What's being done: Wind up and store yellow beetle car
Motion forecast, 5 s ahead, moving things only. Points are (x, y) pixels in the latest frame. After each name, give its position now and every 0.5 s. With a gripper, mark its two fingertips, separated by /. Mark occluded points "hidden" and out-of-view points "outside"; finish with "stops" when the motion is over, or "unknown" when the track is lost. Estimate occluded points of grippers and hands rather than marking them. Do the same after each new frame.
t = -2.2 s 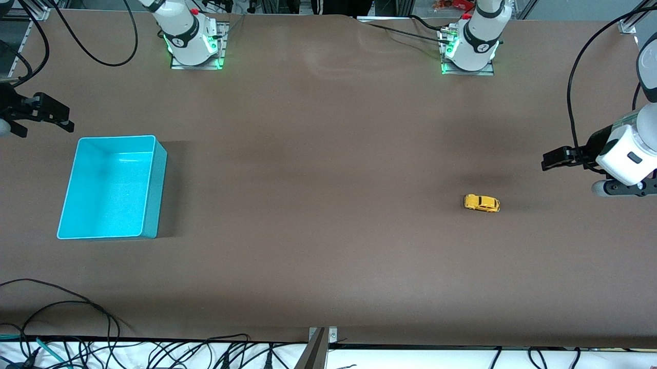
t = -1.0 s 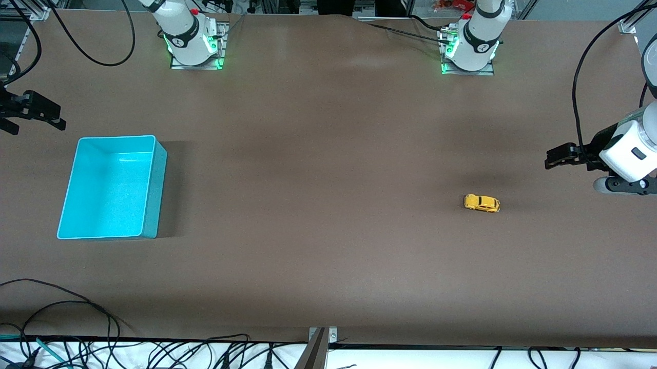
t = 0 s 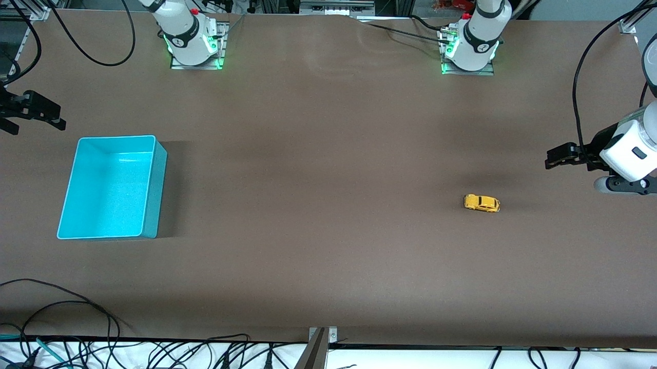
robot's left gripper: (548, 165)/(586, 166) (548, 165)/(587, 167) (546, 167)/(583, 164) (536, 182)/(565, 164) (525, 201)/(538, 173) (507, 203)/(515, 176) (493, 216)/(497, 190) (487, 222)/(488, 196) (485, 218)/(486, 193) (483, 213)/(484, 192) (475, 211)/(476, 199)

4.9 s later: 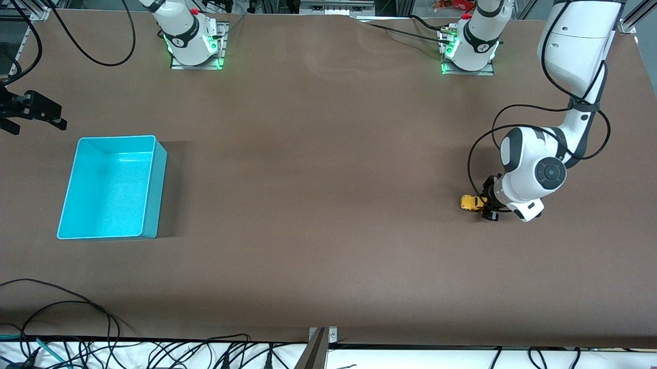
yellow beetle toy car: (477, 204) (456, 206) (446, 204) (458, 206) (476, 208) (488, 210) (496, 212) (487, 211) (468, 208) (372, 198) (253, 185)
robot's left gripper: (479, 210)/(479, 198) (454, 211)/(454, 198) (446, 210)/(446, 197) (458, 212)/(459, 200) (474, 215)/(474, 202) (490, 217)/(490, 204) (500, 218)/(499, 206) (500, 218)/(500, 206) (506, 232)/(504, 206) (513, 233)/(511, 206) (523, 228)/(525, 199)

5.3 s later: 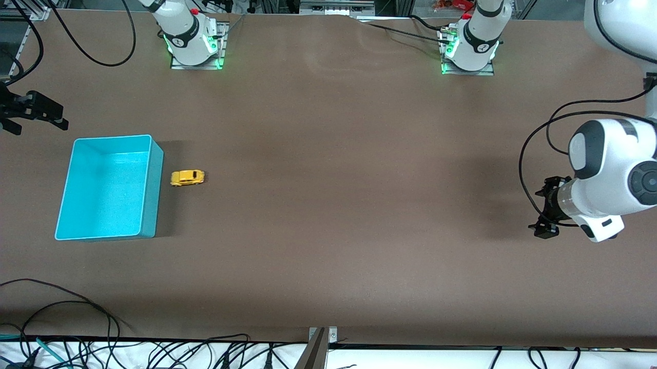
robot's left gripper: (531, 226)/(537, 196) (535, 219)/(551, 190) (534, 201)/(559, 179) (538, 179)/(571, 167) (534, 172)/(566, 160) (539, 172)/(571, 160) stops
robot's right gripper: (22, 131)/(65, 126) (34, 135)/(76, 130) (62, 143)/(102, 135) (103, 157)/(139, 147) (136, 172)/(169, 157) (161, 181)/(183, 159) (172, 185)/(183, 159) (182, 184)/(187, 158) (186, 184)/(191, 160) (187, 184)/(190, 166) (190, 184)/(192, 172)

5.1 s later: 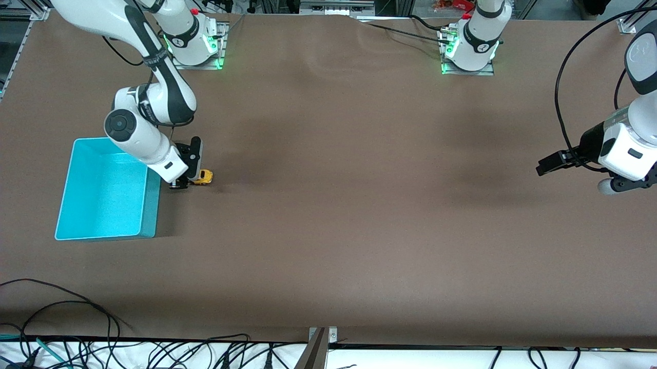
yellow beetle toy car: (196, 177) (183, 168) (150, 156) (128, 161) (123, 167) (128, 169) (128, 166) stops
robot's right gripper: (190, 183)/(192, 171) (176, 174)/(178, 161) (140, 164)/(142, 150) (112, 168)/(112, 154) (118, 178)/(118, 165) (125, 176)/(124, 164) (119, 174)/(119, 161) (123, 170)/(122, 157) (122, 178)/(121, 153) (118, 189)/(126, 161) (114, 170)/(137, 147)

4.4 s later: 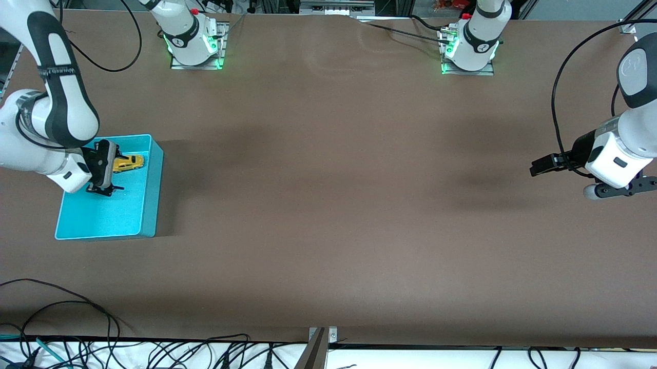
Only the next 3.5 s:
robot's right gripper: (121, 187)/(125, 159) (114, 178)/(133, 151) (124, 159)/(154, 145) (115, 140)/(152, 128) (92, 124)/(130, 115) (84, 121)/(123, 112) (79, 112)/(118, 107) (63, 113)/(102, 110)

